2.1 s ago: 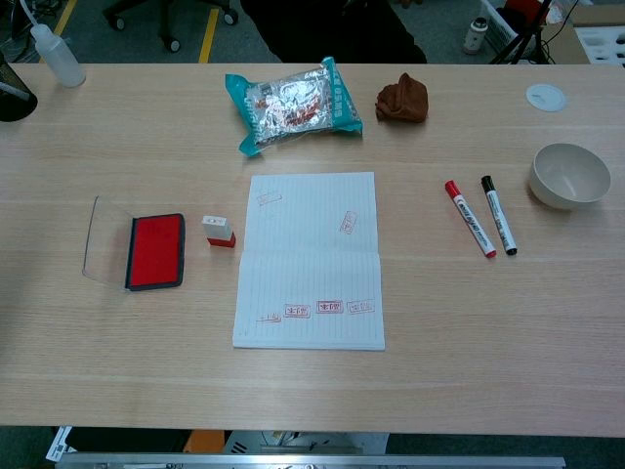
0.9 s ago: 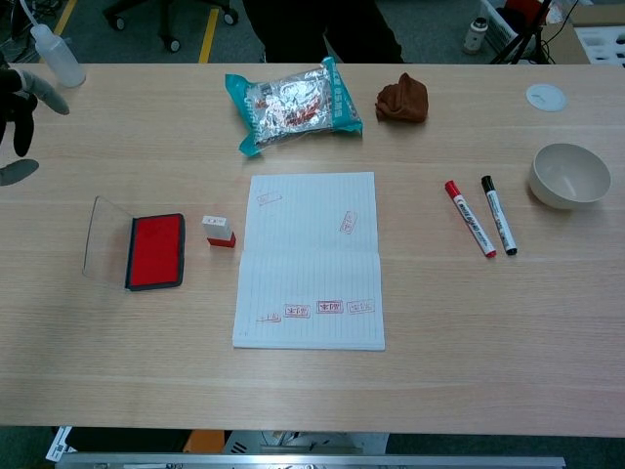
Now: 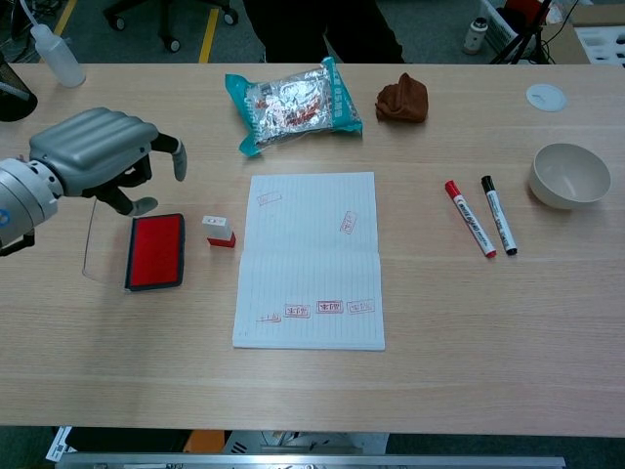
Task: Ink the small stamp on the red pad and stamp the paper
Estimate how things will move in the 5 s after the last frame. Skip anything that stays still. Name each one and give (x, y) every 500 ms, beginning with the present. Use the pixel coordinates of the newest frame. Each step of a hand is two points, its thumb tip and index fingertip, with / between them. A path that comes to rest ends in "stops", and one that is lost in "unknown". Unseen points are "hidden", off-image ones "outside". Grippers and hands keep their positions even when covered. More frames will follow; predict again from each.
small white and red stamp: (219, 232) (219, 232) (219, 232) (219, 232) (219, 233) (220, 235) (220, 237) (221, 240) (207, 230) (179, 220) (150, 232)
grey five-fingered robot hand: (154, 202)/(181, 178) (179, 228)/(200, 205) (195, 230)/(215, 207) (203, 233)/(219, 213) (209, 237)/(223, 219) (212, 239)/(225, 223) (213, 241)/(225, 227) (214, 243)/(225, 230) (197, 234)/(209, 221) (167, 223)/(181, 212) (141, 235)/(154, 224)

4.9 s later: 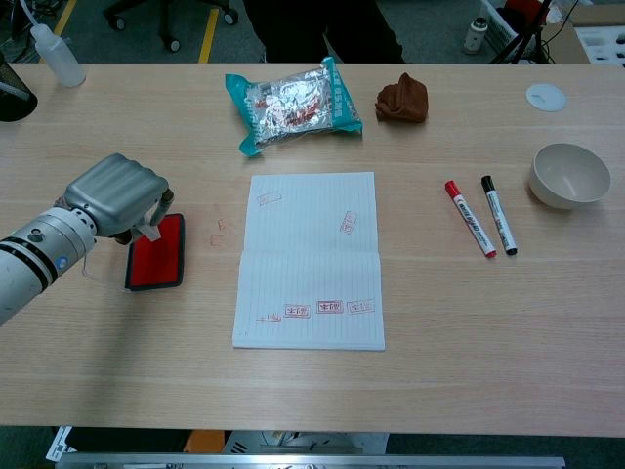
small white and red stamp: (148, 231) (154, 237) (159, 235) (163, 233) (166, 232) (181, 228) (229, 233) (248, 259) (257, 275) (260, 287) (261, 290)
grey five-fingered robot hand: (140, 234)/(153, 223) (146, 240)/(159, 231) (150, 240)/(164, 231) (155, 238)/(169, 229) (157, 235)/(172, 227) (171, 227)/(185, 219) (217, 231)/(232, 223) (237, 257)/(252, 250) (246, 273)/(262, 266) (249, 287)/(266, 280) (250, 291)/(268, 284)

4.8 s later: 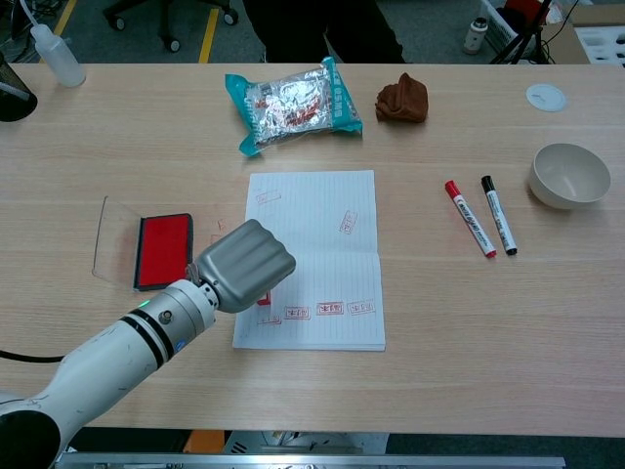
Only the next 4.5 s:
small white and red stamp: (261, 290) (261, 290) (261, 290) (242, 266) (225, 247) (218, 241) (212, 236) stops
grey five-fingered robot hand: (250, 291)/(268, 284) (251, 291)/(269, 284) (251, 291)/(269, 284) (231, 266)/(248, 260) (215, 246)/(230, 241) (207, 241)/(223, 235) (200, 238)/(220, 230) (196, 240)/(225, 225) (184, 227)/(217, 203) (101, 195)/(127, 159)

